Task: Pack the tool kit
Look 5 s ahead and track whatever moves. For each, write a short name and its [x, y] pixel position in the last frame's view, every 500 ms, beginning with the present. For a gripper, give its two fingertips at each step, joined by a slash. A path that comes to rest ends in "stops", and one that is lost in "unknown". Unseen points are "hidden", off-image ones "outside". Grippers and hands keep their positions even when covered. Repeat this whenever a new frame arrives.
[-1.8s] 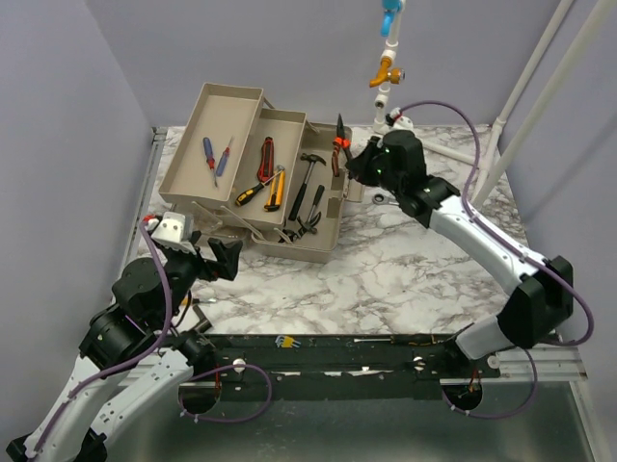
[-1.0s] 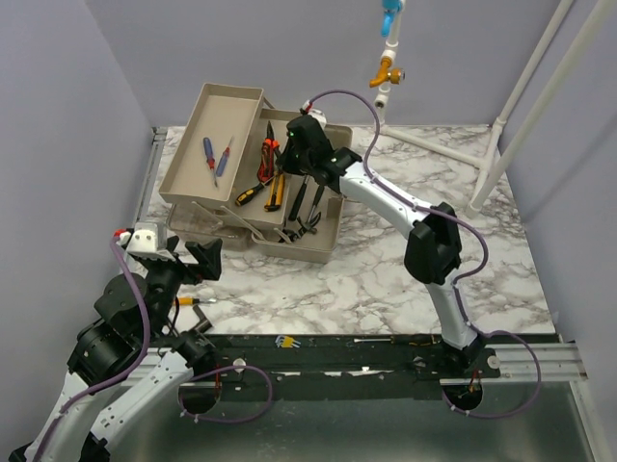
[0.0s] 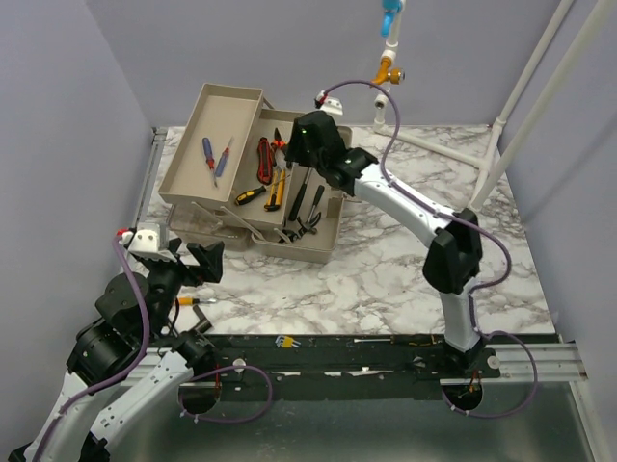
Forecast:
orange and black pliers: [281, 149] [281, 149] [281, 149] [282, 150] [286, 151] [286, 151] [286, 151] [285, 151] [284, 150] [289, 150] [298, 150]
robot's left gripper: [181, 238]/[221, 241] [199, 236]/[238, 242] [198, 218]/[239, 223] [154, 181]/[195, 171] [145, 178]/[163, 153] [159, 190]/[165, 163] [166, 202]/[175, 183] [185, 201]/[190, 197] [188, 196]/[188, 196] [181, 180]/[182, 180] [194, 162]/[195, 162]
robot's right gripper: [288, 149]/[307, 152] [326, 199]/[351, 203] [334, 225]/[351, 228] [348, 222]/[349, 222] [353, 223]/[353, 223] [350, 224]/[351, 224] stops

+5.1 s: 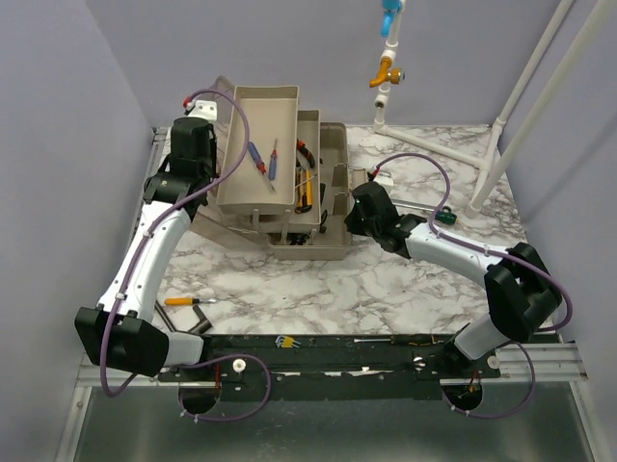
beige toolbox with translucent lid: [270, 172] [277, 170] [288, 167] [290, 167] [294, 168] [303, 173] [310, 178] stops
robot's left gripper: [198, 158]/[199, 158] [234, 148]/[235, 149] [286, 139]/[286, 140] [309, 148]/[312, 151] [321, 147]/[334, 154] [337, 160]/[359, 161] [288, 127]/[325, 120] [294, 147]/[333, 165] [278, 183]/[312, 189] [264, 181]/[295, 179] [270, 186]/[300, 184]
robot's right gripper: [347, 221]/[348, 222] [339, 222]/[353, 225] [370, 203]/[386, 210] [407, 193]/[428, 207] [419, 188]/[440, 203] [438, 188]/[460, 203] [432, 191]/[455, 203] [378, 205]/[403, 210] [370, 195]/[389, 205] [363, 189]/[377, 199] [363, 187]/[369, 194]

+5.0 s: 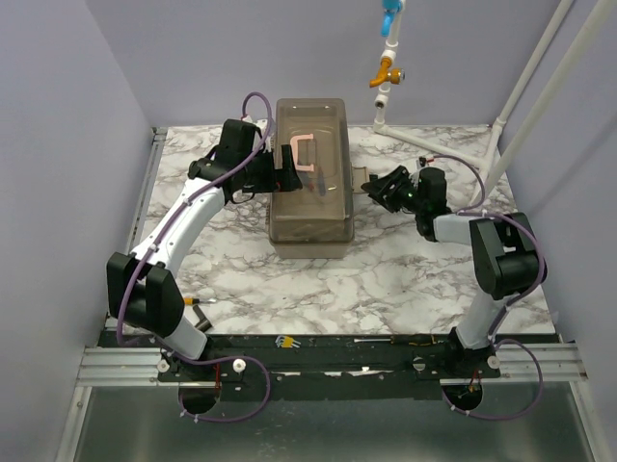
robot's right gripper: [363, 187]/[369, 194] [362, 188]/[364, 190] [362, 186]/[364, 187] [351, 178]/[357, 181] [353, 164]/[360, 168] [372, 185]/[377, 189] [351, 193]/[351, 193] [347, 189]/[347, 189] [347, 188]/[347, 188] [345, 182]/[345, 182] [352, 175]/[352, 175]

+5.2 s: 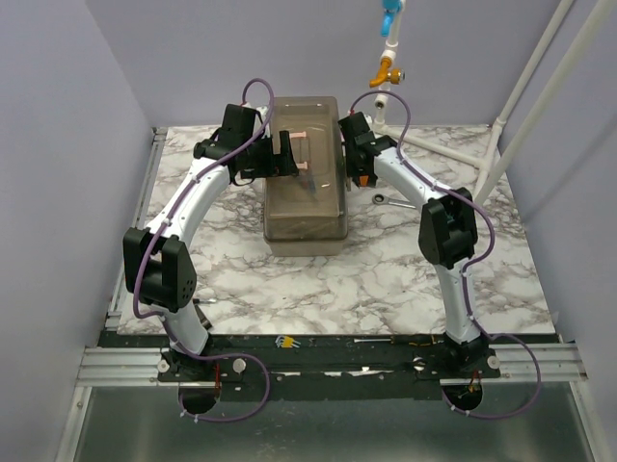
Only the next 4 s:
robot's left gripper: [269, 174]/[298, 172] [268, 174]/[297, 172] [263, 171]/[292, 169] [260, 170]/[292, 169] [204, 191]/[241, 184] [189, 239]/[220, 225] [186, 228]/[220, 221] [191, 211]/[225, 210] [190, 206]/[225, 206]
robot's right gripper: [354, 175]/[355, 175] [342, 181]/[342, 181] [333, 191]/[333, 191] [338, 168]/[361, 171] [378, 176]/[409, 184] [425, 208]/[457, 220] [425, 219]/[456, 227] [423, 210]/[454, 217] [422, 208]/[453, 215]

